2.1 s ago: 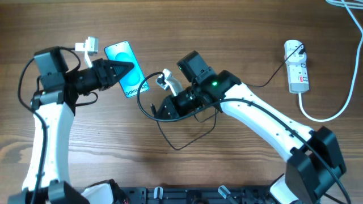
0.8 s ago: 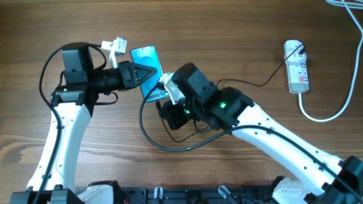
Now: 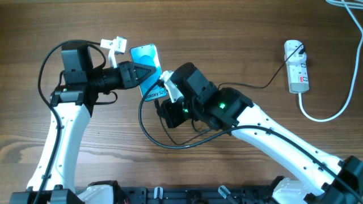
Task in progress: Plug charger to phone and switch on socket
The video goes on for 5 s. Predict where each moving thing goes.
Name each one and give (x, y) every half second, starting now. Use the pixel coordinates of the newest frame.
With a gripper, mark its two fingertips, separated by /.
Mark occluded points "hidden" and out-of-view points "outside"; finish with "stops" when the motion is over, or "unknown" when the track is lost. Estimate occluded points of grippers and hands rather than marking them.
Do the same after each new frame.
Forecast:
blue Galaxy smartphone: (149, 72) (146, 70) (146, 69) (148, 69) (148, 70) (147, 69) (145, 68) (148, 75) (157, 84) (165, 93) (172, 100)
black charger cable: (218, 106) (217, 105) (217, 104) (217, 104) (218, 105) (218, 105) (218, 104) (220, 106) (222, 109) (223, 111) (225, 113)
robot's left gripper: (154, 70)/(154, 70) (152, 68)/(152, 68) (151, 68)/(152, 68) (153, 66)/(153, 66) (153, 66)/(153, 66) (152, 65)/(152, 65) (151, 63)/(151, 63) (151, 76)/(152, 76) (169, 96)/(169, 96) (162, 99)/(172, 97) (162, 99)/(170, 97)
robot's right gripper: (158, 111)/(159, 111) (157, 109)/(157, 109) (150, 104)/(158, 100) (154, 112)/(168, 105) (157, 109)/(163, 106) (157, 107)/(157, 107) (154, 105)/(155, 105) (152, 95)/(176, 87) (203, 81)/(232, 79) (205, 84)/(233, 84) (205, 84)/(233, 85)

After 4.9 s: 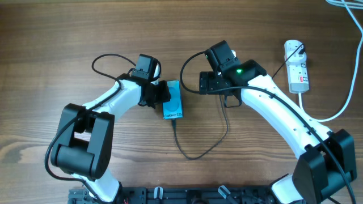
robot's left gripper: (162, 99)/(170, 97) (147, 96)/(153, 93) (135, 98)/(136, 97) (126, 97)/(140, 89) (120, 94)/(142, 82) stops
robot's right gripper: (205, 84)/(233, 85) (205, 84)/(233, 85) (218, 82)/(218, 82) (265, 56)/(298, 64) (322, 65)/(347, 85) (311, 64)/(334, 80) (307, 66)/(328, 82) (303, 65)/(323, 81) (319, 54)/(342, 72) (282, 46)/(304, 58) (282, 46)/(303, 58)

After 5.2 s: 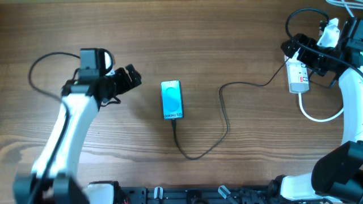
robot's left gripper: (117, 88)/(140, 76) (95, 109)/(122, 100) (96, 104)/(123, 103) (94, 100)/(121, 102) (103, 109)/(128, 107) stops
robot's right gripper: (282, 46)/(303, 58) (282, 46)/(303, 58) (282, 46)/(303, 58) (282, 46)/(303, 58) (282, 46)/(303, 58) (282, 46)/(303, 58) (282, 45)/(304, 58) (287, 43)/(320, 49) (259, 72)/(289, 71) (249, 115)/(274, 115) (258, 108)/(285, 108)

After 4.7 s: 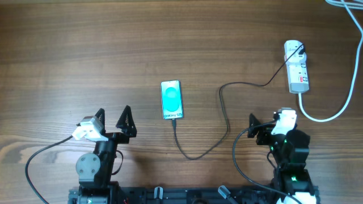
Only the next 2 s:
robot's right gripper: (251, 116)/(277, 116) (264, 104)/(293, 103) stops

